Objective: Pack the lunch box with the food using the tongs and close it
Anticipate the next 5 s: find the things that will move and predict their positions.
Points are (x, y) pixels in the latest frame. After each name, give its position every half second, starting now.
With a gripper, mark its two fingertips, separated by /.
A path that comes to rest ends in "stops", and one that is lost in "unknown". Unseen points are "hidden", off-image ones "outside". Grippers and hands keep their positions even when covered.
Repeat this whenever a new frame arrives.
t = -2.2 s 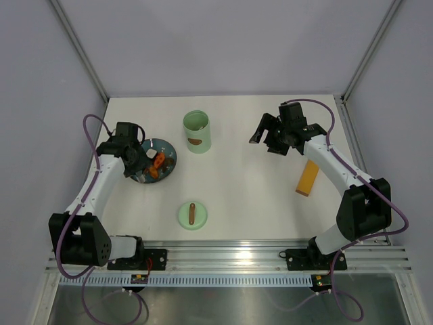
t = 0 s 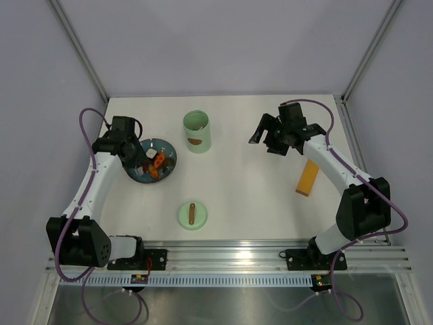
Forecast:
metal tongs: (137, 157) (140, 157) (143, 156) (144, 160) (144, 162) (143, 161) (142, 159) (142, 158) (143, 159) (146, 161) (150, 162)
left gripper: (134, 160)/(142, 159) (137, 160)/(145, 159) (139, 160)/(147, 158) (141, 163)/(149, 161) (141, 165)/(149, 162) (140, 164)/(149, 161) (139, 163)/(148, 160) (139, 163)/(147, 159) (140, 164)/(149, 160) (143, 165)/(151, 161) (147, 166)/(154, 161)

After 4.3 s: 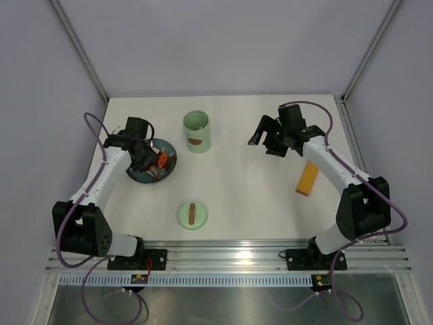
metal tongs: (144, 160) (148, 163) (152, 162) (151, 158) (159, 143) (180, 126) (186, 132) (187, 132) (187, 131) (186, 131) (180, 129)
white and black sushi piece: hidden hidden hidden hidden hidden (184, 112) (197, 123) (198, 124) (198, 124) (199, 126) (199, 129)
left gripper: (141, 164)/(150, 160) (145, 166)/(152, 162) (149, 165)/(156, 160) (148, 161)/(155, 157) (156, 145)/(164, 143) (177, 130)/(184, 131) (184, 131)/(189, 134) (184, 131)/(189, 134) (183, 130)/(190, 134) (182, 129)/(191, 133) (177, 129)/(183, 132)

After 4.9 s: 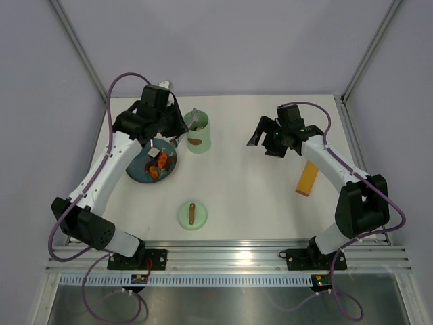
metal tongs: (185, 129) (148, 133) (147, 155) (149, 155) (151, 155) (150, 155) (148, 155) (146, 149) (163, 127) (177, 125) (182, 126)
white and black sushi piece: (154, 152) (154, 152) hidden hidden hidden hidden (154, 152) (153, 143) (174, 117) (190, 118) (196, 126)
left gripper: (181, 128)/(187, 131) (145, 138)/(153, 140) (143, 158)/(153, 159) (145, 157)/(155, 158) (146, 157)/(156, 157) (145, 157)/(155, 157) (144, 158)/(152, 158) (142, 151)/(149, 152) (158, 129)/(165, 133) (173, 127)/(179, 131) (177, 126)/(184, 131)

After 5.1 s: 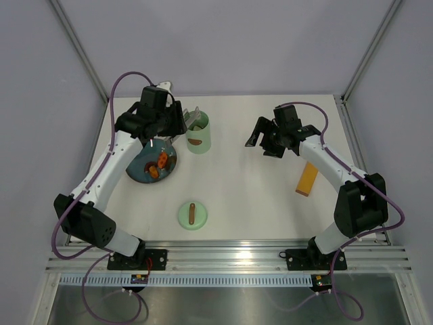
metal tongs: (183, 126) (171, 125) (159, 144) (155, 160) (155, 166) (156, 169) (155, 167) (152, 156) (155, 139) (174, 125) (179, 125)
orange salmon piece: (162, 159) (162, 159) (162, 159) (162, 159) (162, 159) (162, 159) (162, 158) (160, 150) (164, 132) (185, 120) (192, 123)
left gripper: (177, 126)/(185, 131) (167, 129)/(173, 132) (154, 147)/(162, 150) (151, 161)/(159, 164) (151, 166)/(161, 168) (152, 167)/(162, 169) (152, 166)/(159, 167) (148, 156)/(156, 158) (151, 141)/(158, 143) (170, 127)/(177, 130) (175, 126)/(182, 129)

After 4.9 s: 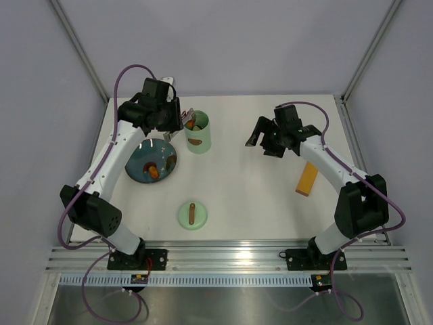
metal tongs: (179, 125) (179, 125) (169, 121) (161, 158) (158, 168) (157, 169) (156, 167) (153, 150) (170, 129) (179, 128) (166, 139)
brown food piece: (170, 162) (170, 162) (170, 162) (170, 162) (170, 162) (170, 162) (169, 157) (163, 134) (183, 113) (195, 124) (199, 127)
left gripper: (175, 126)/(181, 129) (175, 126)/(182, 129) (164, 127)/(170, 130) (156, 159)/(165, 161) (153, 168)/(163, 171) (152, 169)/(162, 171) (153, 167)/(160, 169) (149, 152)/(156, 154) (165, 131)/(171, 135) (174, 128)/(182, 133) (162, 139)/(170, 142)

